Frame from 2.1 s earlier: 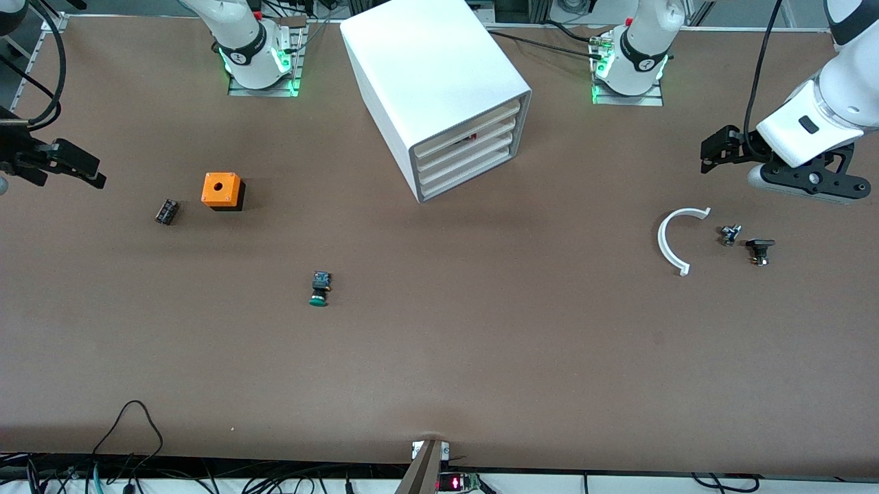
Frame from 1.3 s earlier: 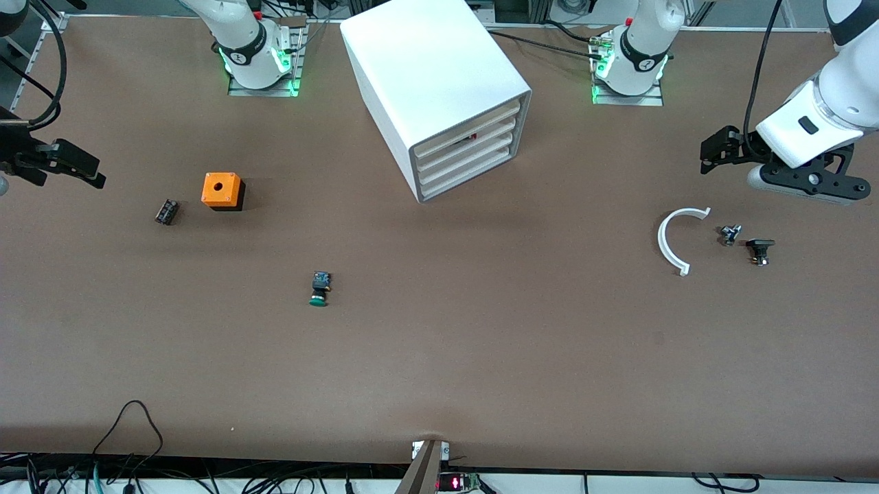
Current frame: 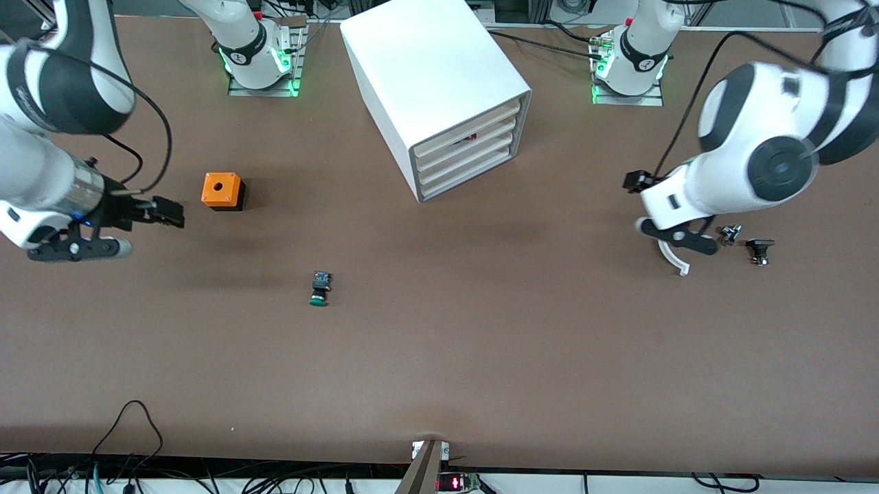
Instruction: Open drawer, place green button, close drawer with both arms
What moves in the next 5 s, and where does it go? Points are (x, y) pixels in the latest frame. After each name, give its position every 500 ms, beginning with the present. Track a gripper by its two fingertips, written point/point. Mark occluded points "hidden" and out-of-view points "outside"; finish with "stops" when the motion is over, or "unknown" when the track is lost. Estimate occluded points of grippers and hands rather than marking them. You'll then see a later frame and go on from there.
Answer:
green push button: (320, 288) (320, 288) (320, 288) (320, 288) (320, 288) (320, 288) (320, 292) (321, 304) (321, 316) (354, 305) (410, 279)
white drawer: (446, 133) (446, 133) (446, 133) (446, 133) (459, 150) (474, 170) (483, 184) stops
robot's left gripper: (631, 188)/(675, 203) (553, 188)/(585, 199) (505, 182)/(532, 188) (467, 153)/(494, 161) (469, 152)/(485, 156) (494, 190)/(505, 194) (518, 215)/(541, 223) (551, 254)/(582, 266) (637, 238)/(676, 254) (741, 165)/(799, 182) (728, 192)/(782, 206)
robot's right gripper: (131, 226)/(179, 224) (169, 253)/(215, 249) (212, 263)/(256, 259) (259, 280)/(298, 278) (293, 282)/(330, 281) (298, 284)/(332, 283) (309, 281)/(331, 281) (315, 281)/(330, 280) (313, 302)/(329, 300) (328, 319)/(345, 309) (397, 282)/(407, 265)

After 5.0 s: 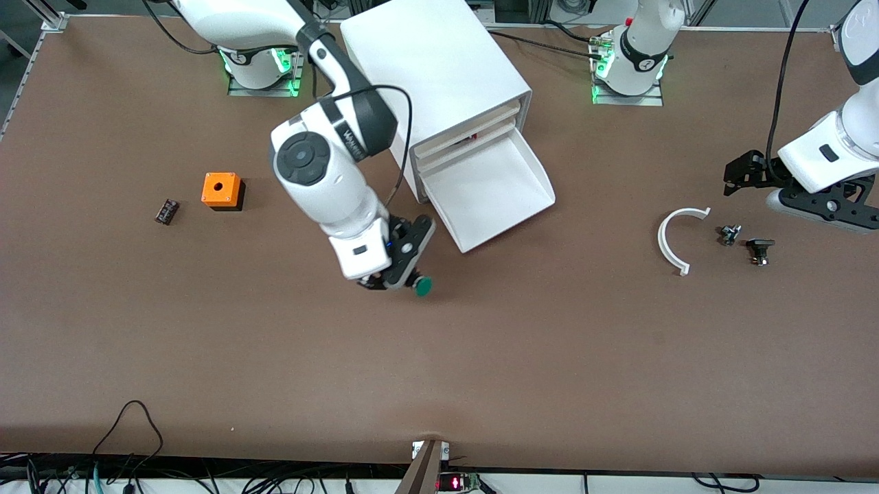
green push button: (411, 279) (465, 227) (482, 204) (485, 202) (486, 203) (486, 203) (486, 203) (486, 203) (482, 197) (477, 191) hidden
white drawer: (483, 184) (483, 184) (483, 184) (483, 184) (483, 184) (483, 184) (483, 184) (483, 184) (478, 176) (472, 167) (464, 156)
robot's left gripper: (728, 192)/(782, 206) (730, 193)/(786, 207) (731, 193)/(786, 207) (731, 193)/(787, 207) (731, 193)/(788, 207) (734, 193)/(791, 207) (727, 201)/(784, 217) (628, 259)/(674, 270) (535, 271)/(574, 273) (496, 235)/(531, 235) (466, 196)/(500, 198)
robot's right gripper: (398, 282)/(408, 265) (460, 231)/(459, 214) (468, 218)/(461, 204) (477, 210)/(469, 197) (484, 215)/(473, 193) (489, 229)/(476, 196) (448, 249)/(458, 211) (356, 291)/(393, 260) (275, 286)/(321, 275) (209, 264)/(258, 265) (108, 244)/(157, 253)

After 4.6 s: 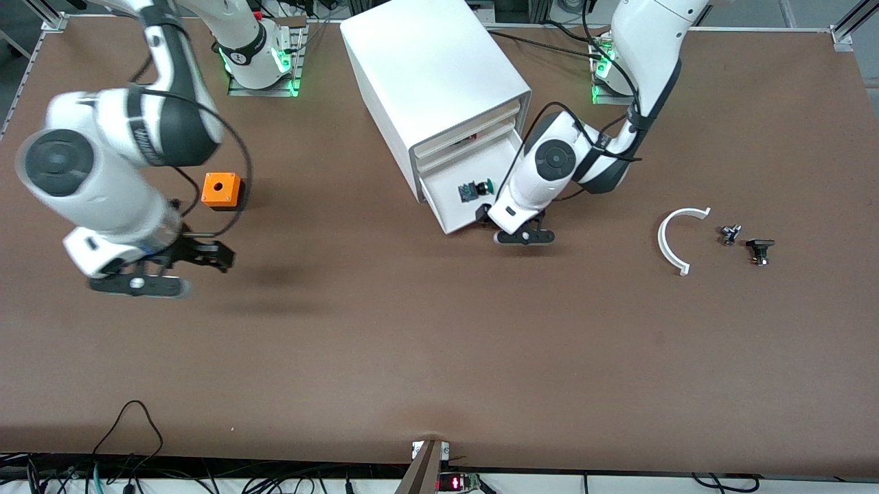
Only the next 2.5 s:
white drawer: (470, 165) (461, 153) (453, 142) (446, 133) stops
robot's left gripper: (484, 223)/(518, 223) (460, 184)/(494, 188) (473, 201)/(508, 203) (591, 229)/(635, 237) (692, 157)/(750, 164) (701, 169)/(756, 173)
robot's right gripper: (173, 263)/(222, 268) (84, 235)/(135, 245) (36, 194)/(94, 199) (33, 175)/(90, 180) (32, 174)/(90, 178) (42, 176)/(99, 179)

